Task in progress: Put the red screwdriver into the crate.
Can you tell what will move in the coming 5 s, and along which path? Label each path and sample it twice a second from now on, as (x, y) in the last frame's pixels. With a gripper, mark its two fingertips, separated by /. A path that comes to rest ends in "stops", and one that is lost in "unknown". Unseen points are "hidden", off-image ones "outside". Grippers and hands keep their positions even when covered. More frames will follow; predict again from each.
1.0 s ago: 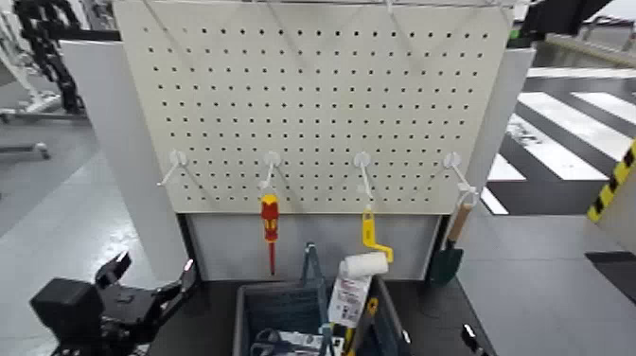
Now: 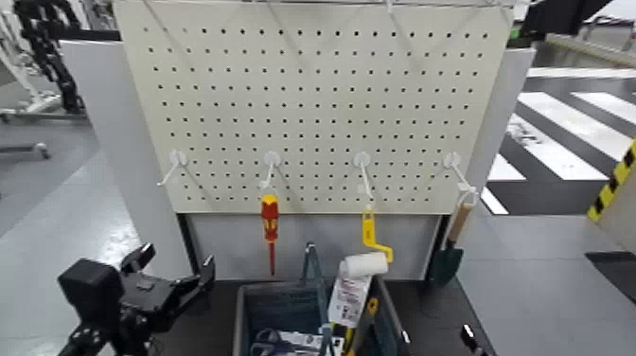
red and yellow screwdriver: (270, 229) (270, 229) (270, 229) (270, 229) (270, 229) (271, 228) (272, 226) (272, 225) (266, 229) (256, 242) (257, 265)
robot's left gripper: (153, 251)/(212, 264) (184, 238)/(235, 256) (207, 229)/(254, 249) (226, 223)/(268, 242) (245, 220)/(283, 240) (258, 217)/(283, 231) (272, 223)/(279, 226) (273, 219)/(280, 223) (266, 222)/(273, 226) (256, 238)/(264, 241) (261, 261)/(267, 264)

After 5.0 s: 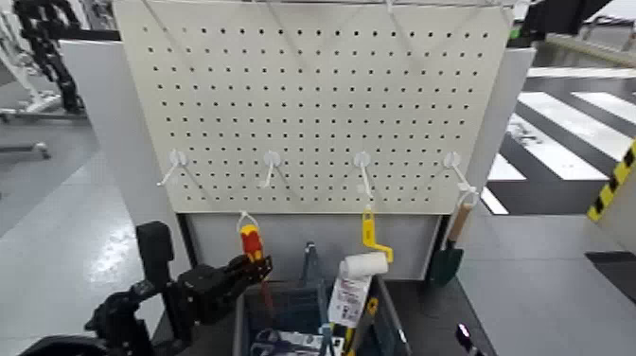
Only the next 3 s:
red and yellow screwdriver: (257, 265) (274, 289) (288, 304) (304, 331) (311, 344) stops
robot's left gripper: (261, 261)/(267, 264) (277, 286)/(283, 288) (291, 304)/(297, 305) (287, 311)/(305, 314) (265, 290)/(295, 299) (233, 263)/(274, 278) (190, 292)/(244, 299)

